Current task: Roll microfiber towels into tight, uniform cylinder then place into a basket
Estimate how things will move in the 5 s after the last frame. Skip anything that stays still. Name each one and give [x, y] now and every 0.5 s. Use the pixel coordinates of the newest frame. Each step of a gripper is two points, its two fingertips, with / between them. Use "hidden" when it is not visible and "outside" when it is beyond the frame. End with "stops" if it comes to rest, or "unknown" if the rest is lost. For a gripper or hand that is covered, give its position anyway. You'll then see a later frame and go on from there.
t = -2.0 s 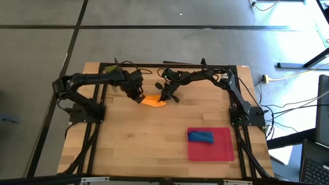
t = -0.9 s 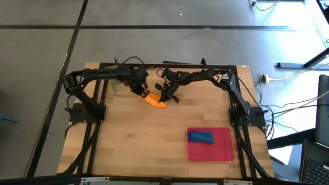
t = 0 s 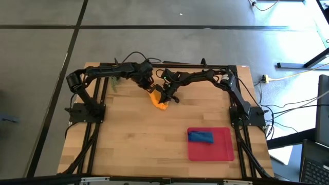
robot's left gripper: [150, 88]/[150, 88] [155, 90]/[155, 90] [154, 91]/[154, 91] [151, 93]/[151, 93] [147, 95]/[147, 95] [144, 101]/[144, 101] [145, 105]/[145, 105] [145, 105]/[145, 105] [147, 104]/[147, 104] [153, 95]/[153, 95] [152, 91]/[152, 91]
robot's right gripper: [160, 106]/[161, 106] [161, 106]/[161, 106] [161, 105]/[161, 106] [161, 102]/[161, 102] [162, 103]/[162, 103] [163, 102]/[163, 102] [165, 100]/[165, 100] [166, 101]/[166, 101] [167, 102]/[167, 102] stops

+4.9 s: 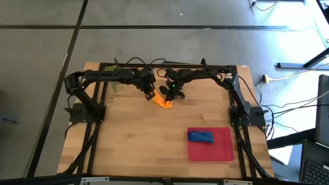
robot's right gripper: [167, 103]/[167, 103] [167, 104]/[167, 104] [166, 103]/[166, 103] [165, 102]/[166, 103] [164, 100]/[167, 101] [170, 93]/[173, 93] [171, 92]/[173, 90] [168, 100]/[169, 97] [164, 99]/[165, 96] [163, 103]/[165, 96] [164, 105]/[167, 94]

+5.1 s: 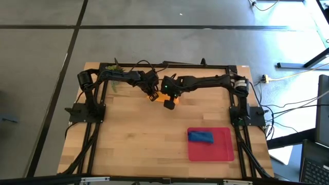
orange microfiber towel: [163, 98] [163, 98] [163, 97] [163, 97] [163, 97] [163, 97] [163, 97] [162, 97] [169, 94] [183, 112] [197, 129]
robot's left gripper: [154, 93]/[154, 93] [155, 93]/[155, 93] [155, 93]/[155, 93] [155, 93]/[155, 93] [155, 93]/[155, 93] [156, 92]/[156, 92] [156, 91]/[157, 94] [150, 85]/[151, 88] [140, 79]/[141, 82] [134, 77]/[136, 80] [135, 77]/[136, 80]
robot's right gripper: [164, 104]/[168, 93] [165, 106]/[167, 96] [164, 105]/[166, 94] [164, 103]/[166, 95] [165, 99]/[165, 99] [164, 100]/[164, 99] [164, 100]/[164, 100] [164, 101]/[164, 100] [169, 97]/[169, 96] [185, 110]/[185, 110] [203, 139]/[203, 138]

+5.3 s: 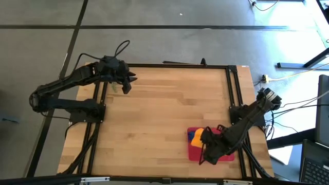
orange microfiber towel: [205, 140] [204, 140] [203, 140] [205, 132] [202, 125] [202, 136] [202, 143] [203, 147] stops
robot's left gripper: [136, 76]/[137, 79] [139, 83]/[139, 86] [139, 83]/[139, 86] [139, 82]/[140, 85] [141, 80]/[141, 83] [141, 80]/[141, 83] [141, 80]/[141, 83] [141, 80]/[141, 83] [141, 82]/[141, 86] stops
robot's right gripper: [211, 146]/[211, 145] [204, 147]/[204, 147] [208, 153]/[208, 152] [209, 135]/[210, 135] [207, 128]/[207, 128] [205, 142]/[205, 141] [206, 149]/[206, 148] [206, 150]/[206, 149] [206, 154]/[205, 153] [205, 155]/[204, 152] [206, 157]/[203, 150]

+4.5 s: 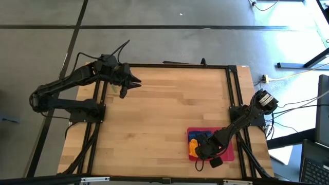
robot's left gripper: [141, 82]/[141, 86] [141, 82]/[141, 86] [141, 82]/[141, 86] [141, 82]/[141, 86] [141, 82]/[141, 86] [132, 76]/[133, 79] [119, 83]/[119, 83] [113, 86]/[113, 86] [118, 93]/[118, 93] [126, 97]/[126, 97] [129, 103]/[129, 103]
robot's right gripper: [205, 155]/[204, 152] [206, 157]/[203, 150] [207, 159]/[204, 151] [208, 160]/[206, 151] [205, 143]/[207, 134] [204, 99]/[209, 92] [206, 85]/[206, 84] [197, 93]/[197, 93] [198, 95]/[198, 95] [200, 98]/[200, 98] [200, 93]/[200, 93]

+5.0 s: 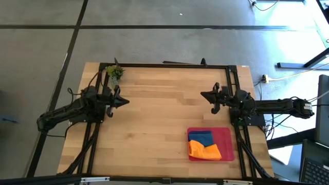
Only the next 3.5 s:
robot's right gripper: [200, 93]/[200, 93] [200, 92]/[200, 91] [200, 92]/[200, 91] [200, 92]/[200, 91] [206, 87]/[206, 86] [219, 82]/[219, 81] stops

